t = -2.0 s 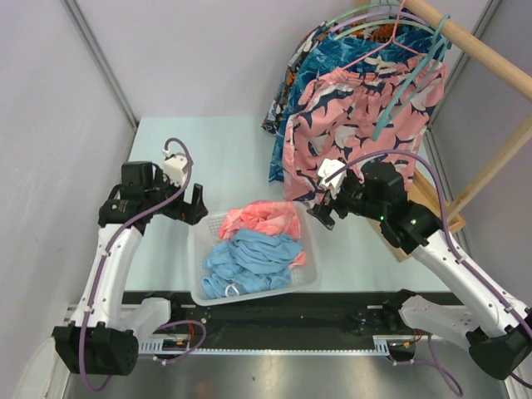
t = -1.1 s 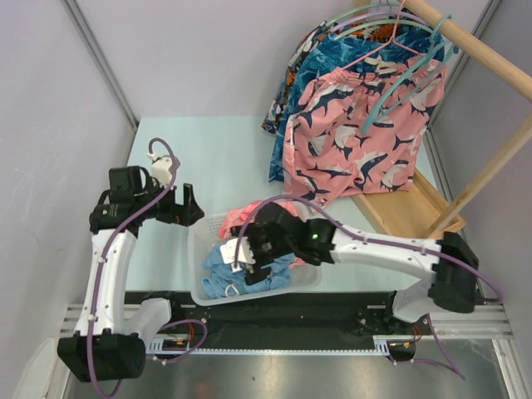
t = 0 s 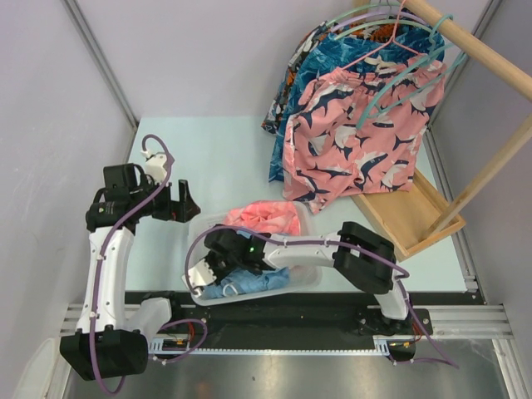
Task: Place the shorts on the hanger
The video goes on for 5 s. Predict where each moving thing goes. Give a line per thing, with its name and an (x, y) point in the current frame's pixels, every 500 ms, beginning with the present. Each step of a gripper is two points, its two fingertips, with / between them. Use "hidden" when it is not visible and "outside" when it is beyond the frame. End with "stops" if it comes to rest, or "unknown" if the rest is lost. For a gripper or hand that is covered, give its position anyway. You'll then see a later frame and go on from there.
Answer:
light blue shorts: (252, 263) (248, 250) (258, 236) (267, 228) (265, 219) (264, 219) (264, 217) (258, 214) (249, 211) (242, 214) (242, 217)
robot's left gripper: (174, 204)/(199, 209) (175, 199)/(200, 203) (180, 184)/(203, 194) (209, 197)/(224, 222) (217, 123)/(236, 162) (243, 135)/(250, 171) (252, 144)/(258, 167) (239, 137)/(239, 137) (217, 134)/(217, 134) (206, 155)/(206, 155) (205, 160)/(205, 160)
robot's right gripper: (211, 267)/(208, 262) (211, 217)/(211, 217) (245, 168)/(245, 168) (276, 164)/(276, 164) (268, 148)/(268, 148) (262, 146)/(262, 146) (255, 143)/(255, 143) (243, 139)/(256, 109) (246, 211)/(257, 179) (222, 249)/(226, 222) (223, 246)/(225, 222)

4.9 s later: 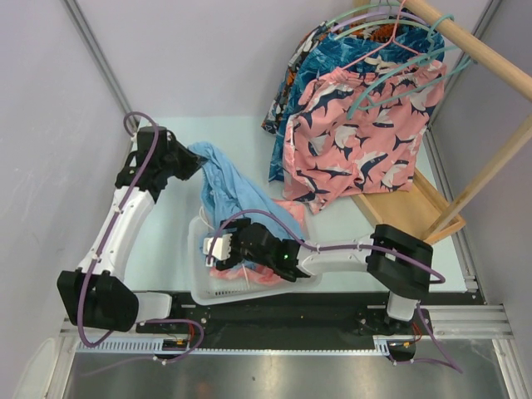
light blue shorts: (242, 216) (245, 219) (256, 213) (266, 222) (269, 227) (268, 217) (256, 184) (254, 200) (245, 218) (244, 219) (259, 239)
robot's left gripper: (205, 160)/(205, 160) (206, 162)/(207, 162) (208, 162)/(209, 162) (195, 194)/(214, 225) (232, 223)/(236, 256) (249, 201)/(249, 202) (186, 136)/(187, 137) (194, 167)/(195, 167) (192, 186)/(193, 186) (193, 178)/(193, 178) (216, 225)/(216, 226)
robot's right gripper: (223, 247)/(225, 222) (231, 215)/(231, 215) (280, 151)/(281, 150) (286, 164)/(286, 164) (290, 167)/(290, 167) (293, 150)/(293, 150) (302, 88)/(303, 88) (287, 139)/(287, 138) (240, 179)/(240, 178) (240, 165)/(240, 165) (281, 205)/(281, 205)

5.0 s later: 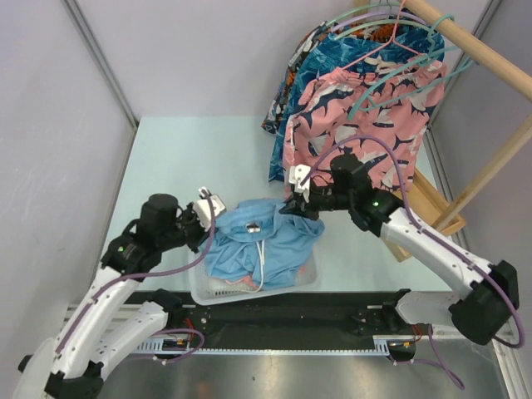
teal plastic hanger: (411, 74) (411, 74) (411, 74) (411, 74) (411, 74) (411, 74) (411, 74) (418, 59) (394, 69) (357, 85) (336, 86)
robot's left gripper: (216, 227)/(217, 228) (209, 221)/(222, 236) (204, 169)/(227, 192) (228, 148)/(248, 172) (232, 141)/(252, 165) (227, 139)/(248, 164) (225, 136)/(246, 162) (224, 132)/(245, 159) (231, 127)/(251, 156) (283, 138)/(299, 167) (303, 140)/(314, 154)
robot's right gripper: (281, 208)/(281, 208) (286, 221)/(288, 205) (310, 206)/(324, 171) (353, 152)/(385, 133) (375, 81)/(397, 86) (385, 69)/(397, 82) (381, 72)/(383, 76) (382, 71)/(382, 71) (361, 89)/(361, 89) (319, 117)/(319, 117) (304, 124)/(304, 124)

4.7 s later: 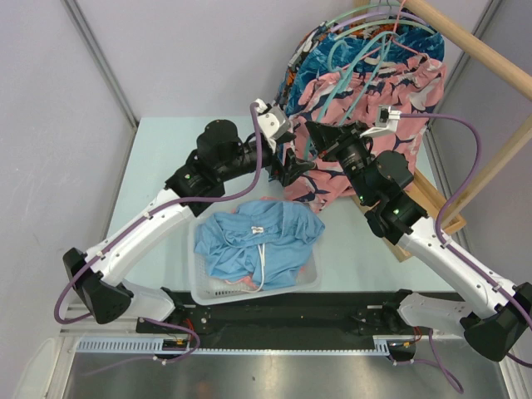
teal plastic hanger: (347, 87) (325, 84) (299, 93) (283, 162) (283, 202) (285, 213) (286, 212) (288, 211) (288, 215) (287, 218) (282, 216)
robot's left gripper: (297, 137)/(314, 163) (309, 147)/(309, 148) (261, 147)/(262, 148) (232, 202)/(232, 204) (232, 224)/(232, 226) (231, 232)/(231, 234) (234, 229)/(233, 231) (233, 219)/(233, 231) (205, 201)/(214, 215) (208, 212)/(216, 226) (217, 218)/(217, 218)
robot's right gripper: (309, 122)/(309, 122) (305, 123)/(306, 123) (288, 165)/(312, 150) (305, 206)/(320, 173) (303, 219)/(310, 183) (303, 216)/(305, 184) (287, 215)/(287, 195) (287, 204)/(287, 203) (291, 209)/(291, 209) (280, 214)/(280, 214) (276, 213)/(276, 212)

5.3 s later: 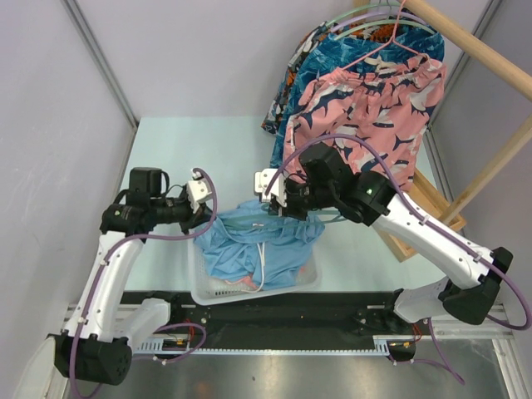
teal plastic hanger: (278, 215) (269, 210) (267, 209) (263, 207) (256, 192) (254, 189) (254, 191) (252, 191) (254, 200) (259, 204) (261, 192)
robot's left gripper: (216, 216)/(216, 216) (220, 211)/(220, 211) (211, 203)/(217, 227) (224, 218)/(225, 221) (221, 211)/(222, 215) (222, 213)/(223, 216) (221, 215)/(223, 218) (215, 213)/(216, 216) (210, 217)/(211, 221) (219, 214)/(220, 218) (222, 206)/(223, 210)
robot's right gripper: (269, 212)/(269, 211) (257, 203)/(257, 202) (249, 201)/(249, 201) (248, 205)/(248, 198) (279, 203)/(293, 178) (273, 213)/(295, 195) (295, 214)/(305, 208) (323, 195)/(323, 195) (328, 191)/(328, 191) (323, 184)/(323, 184) (317, 181)/(337, 169)

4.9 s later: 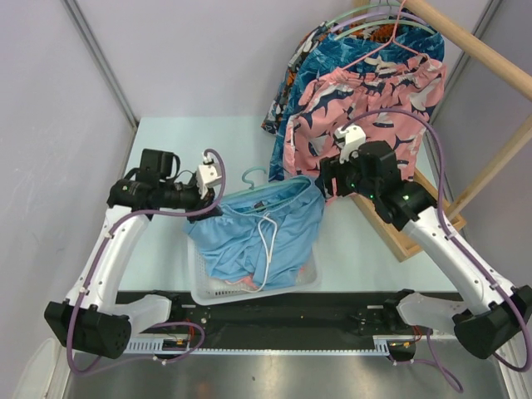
light blue shorts: (258, 233) (255, 223) (261, 219) (265, 217) (265, 217) (265, 215) (270, 209) (301, 166) (361, 140) (390, 127) (378, 129)
teal plastic hanger: (261, 195) (262, 172) (268, 168) (272, 168) (273, 168) (273, 166) (281, 153) (341, 90) (411, 60) (446, 43) (433, 41)
robot's left gripper: (222, 208)/(223, 212) (227, 189)/(228, 192) (232, 186)/(233, 189) (237, 188)/(239, 192) (239, 189)/(240, 192) (239, 188)/(241, 191) (242, 176)/(251, 197) (241, 152)/(251, 180) stops
robot's right gripper: (316, 182)/(337, 172) (286, 195)/(295, 170) (251, 183)/(252, 169) (238, 177)/(237, 170) (240, 178)/(238, 171) (242, 169)/(242, 168) (247, 155)/(247, 155) (298, 92)/(298, 92) (378, 59)/(378, 59) (411, 35)/(411, 35) (398, 38)/(398, 38)

